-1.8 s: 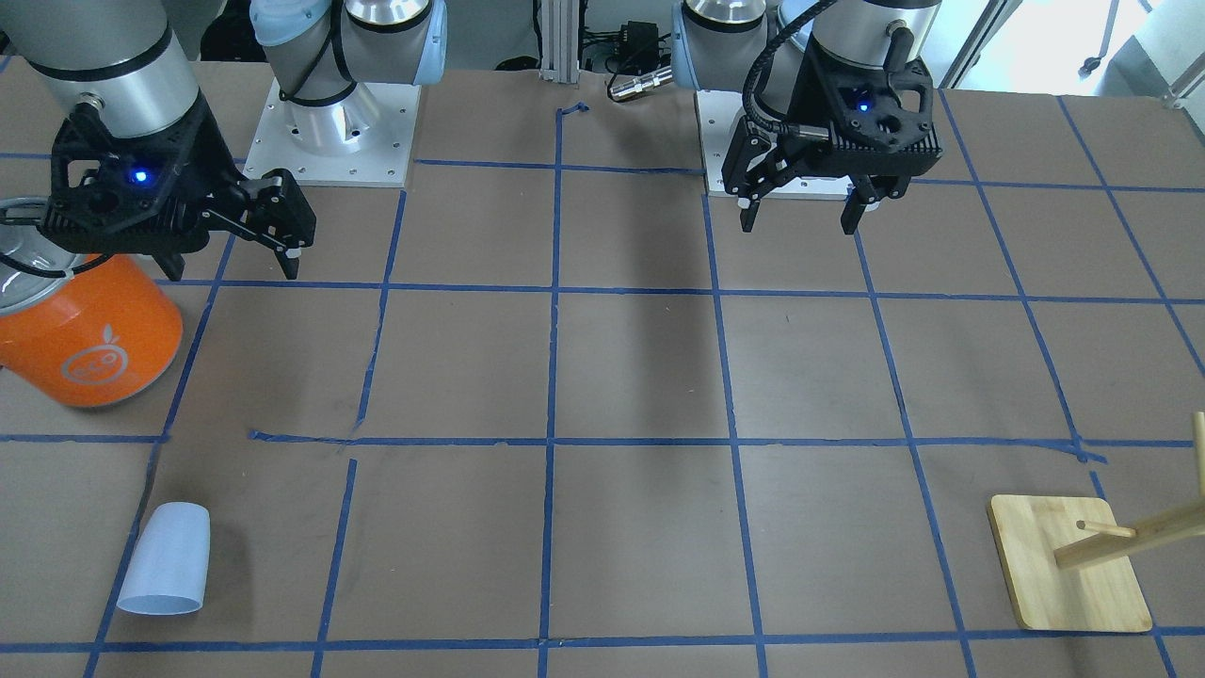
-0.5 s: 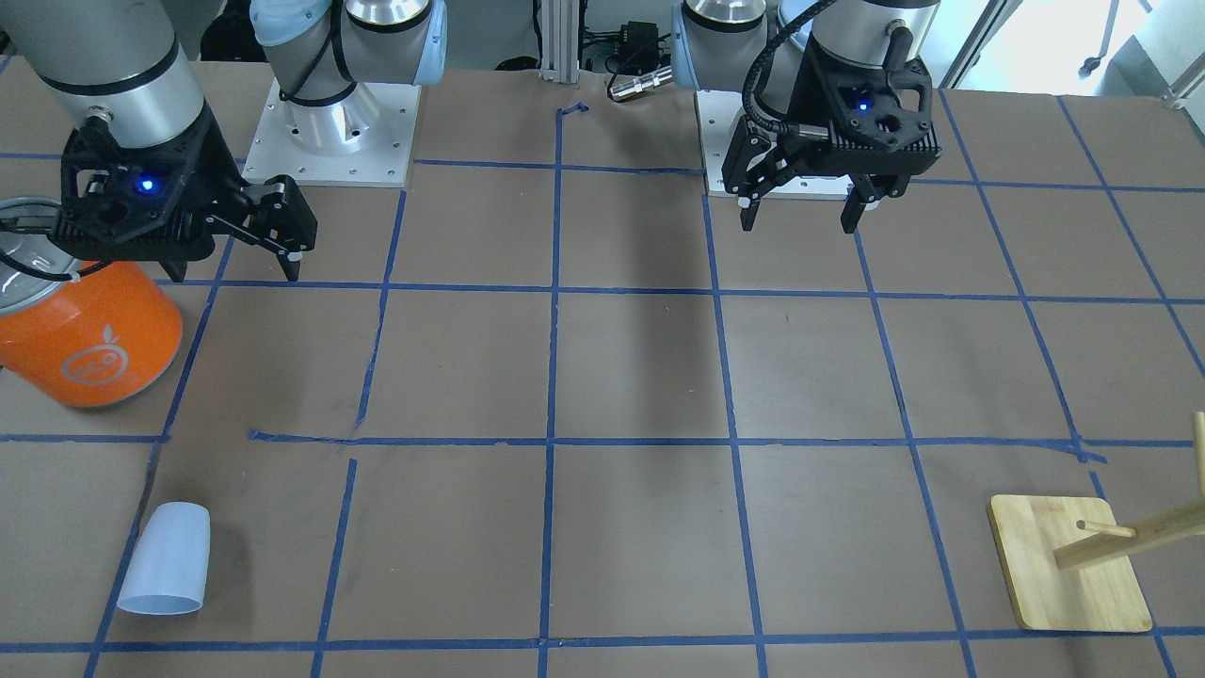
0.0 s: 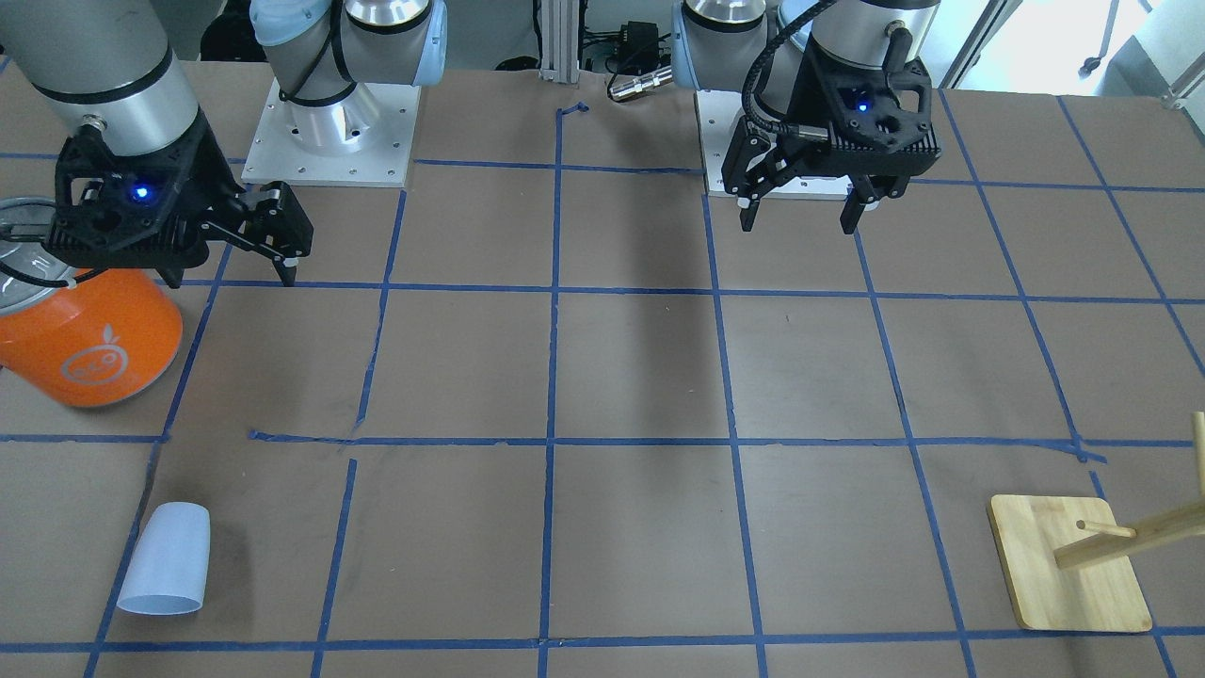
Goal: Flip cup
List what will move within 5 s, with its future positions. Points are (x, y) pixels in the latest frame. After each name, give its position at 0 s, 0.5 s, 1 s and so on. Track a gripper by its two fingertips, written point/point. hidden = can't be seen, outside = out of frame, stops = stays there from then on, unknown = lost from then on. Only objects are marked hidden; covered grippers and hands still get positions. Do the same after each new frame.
pale blue cup: (166, 559) (166, 559) (166, 559) (166, 559) (166, 559) (166, 559) (200, 562) (265, 567) (330, 572) (410, 554) (502, 514)
robot's right gripper: (288, 279)/(184, 280) (196, 309)/(87, 310) (183, 408)/(82, 412) (195, 505)/(105, 509) (210, 533)/(126, 537) (215, 553)/(133, 556) (212, 565)/(138, 568) (198, 572)/(128, 576) (303, 565)/(226, 583) (492, 512)/(434, 554) (581, 472)/(571, 526)

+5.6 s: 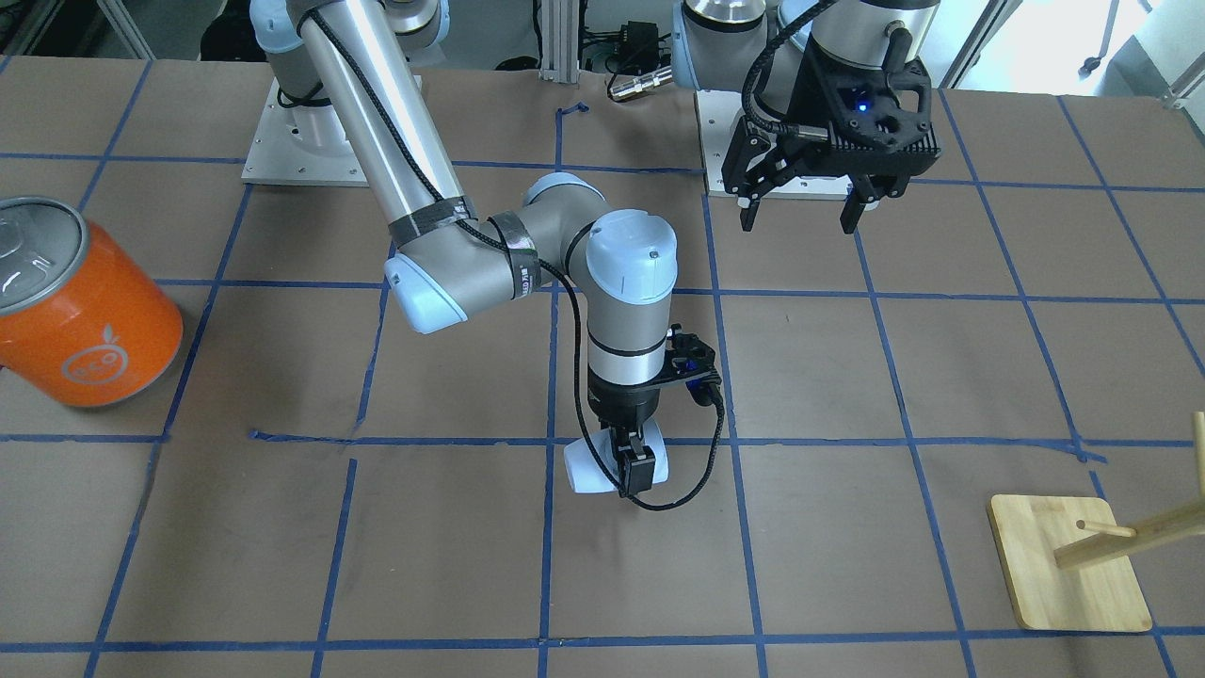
pale blue cup: (614, 465) (619, 459) (625, 453) (630, 452) (632, 466) (632, 462) (631, 455) (630, 450) (623, 451) (635, 466) (705, 524)
robot's left gripper: (841, 229)/(750, 228) (839, 232)/(748, 230) (877, 259)/(792, 260) (916, 328)/(854, 318) (894, 392)/(848, 378) (817, 429)/(788, 412) (741, 452)/(716, 429) (671, 441)/(644, 414) (635, 437)/(613, 415) (626, 442)/(624, 440) (669, 493)/(667, 492)
robot's right gripper: (611, 443)/(628, 490) (618, 429)/(633, 475) (625, 424)/(640, 470) (627, 427)/(642, 476) (634, 425)/(650, 480) (633, 400)/(636, 458) (537, 379)/(473, 430) (383, 335)/(285, 355) (340, 320)/(244, 315) (306, 306)/(209, 295) (302, 279)/(204, 268)

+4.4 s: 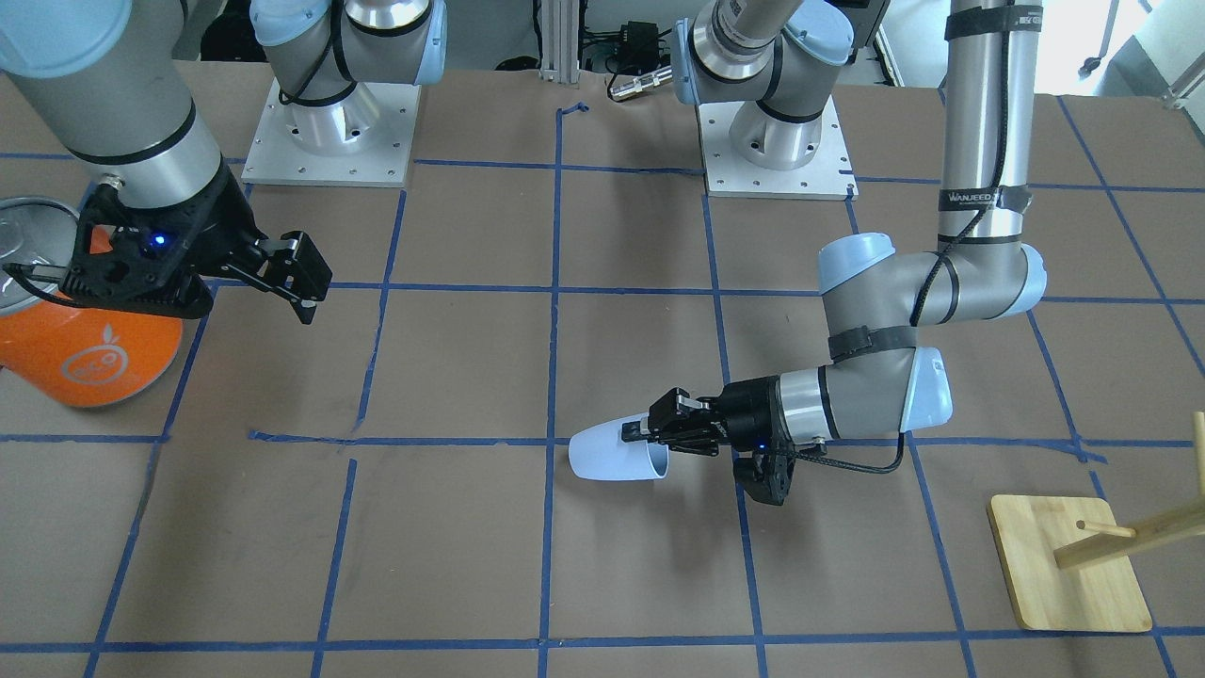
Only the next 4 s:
pale blue cup: (618, 452) (688, 509) (765, 548) (856, 554) stops
robot's left gripper: (625, 437)/(620, 432) (647, 476)/(645, 475) (777, 542)/(774, 541) (838, 540)/(834, 539) (846, 528)/(823, 525) (903, 459)/(816, 450) (906, 342)/(811, 330) (911, 304)/(813, 292) (914, 296)/(815, 284)
robot's right gripper: (309, 315)/(213, 305) (303, 282)/(204, 271) stops

